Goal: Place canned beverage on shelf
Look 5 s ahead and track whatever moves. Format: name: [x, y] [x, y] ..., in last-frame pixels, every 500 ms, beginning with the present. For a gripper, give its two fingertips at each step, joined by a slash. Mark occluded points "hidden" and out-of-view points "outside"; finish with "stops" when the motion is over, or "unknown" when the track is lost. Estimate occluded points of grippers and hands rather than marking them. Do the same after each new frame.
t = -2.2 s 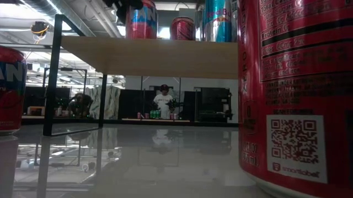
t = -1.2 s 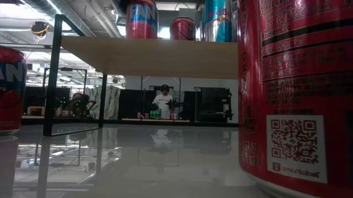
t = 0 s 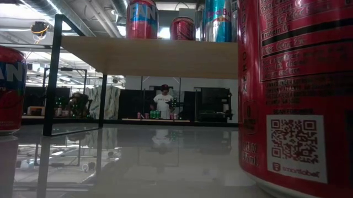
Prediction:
red Fanta can: [142, 23] [142, 23] [142, 23] [142, 23] [142, 23] [144, 23] [148, 23] [147, 21] [138, 17] [132, 19] [131, 30]
robot's left gripper: outside outside [134, 17]/outside [140, 28]/[154, 18] [141, 30]/[156, 20] [143, 29]/[153, 22] [149, 31]/[157, 25] [155, 29]/[158, 20] [147, 10]/outside [138, 20]/[138, 9] [138, 36]/[136, 26]

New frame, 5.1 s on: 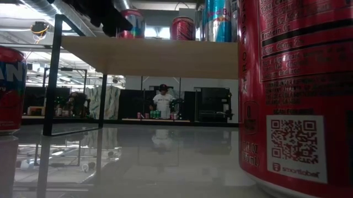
robot's left gripper: [137, 38]/[134, 29] [138, 39]/[133, 31] [138, 40]/[133, 31] [137, 38]/[132, 30] [137, 39]/[133, 31] [138, 40]/[133, 31] [142, 34]/[138, 24] [149, 15]/outside outside outside outside

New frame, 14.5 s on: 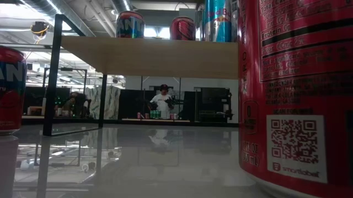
robot's right gripper: outside outside outside outside outside [340, 91]/[345, 97] [316, 93]/[321, 102] [299, 105]/[310, 113] [304, 108]/[314, 115] [324, 86]/[329, 99] outside

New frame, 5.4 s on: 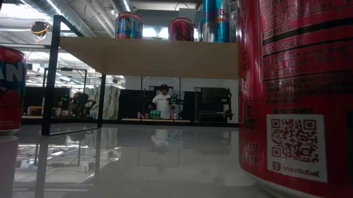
robot's left gripper: outside [279, 3]/outside [272, 37]/outside [267, 51]/[324, 21] [271, 50]/[331, 19] [272, 46]/[334, 13] [270, 46]/[331, 14] [276, 26]/outside outside [235, 27]/outside [236, 43]/outside
robot's right gripper: outside outside outside outside outside [338, 42]/[326, 68] [318, 67]/[312, 84] [310, 62]/[307, 82] [315, 55]/[310, 78] [308, 53]/[306, 76] [303, 69]/[302, 90]

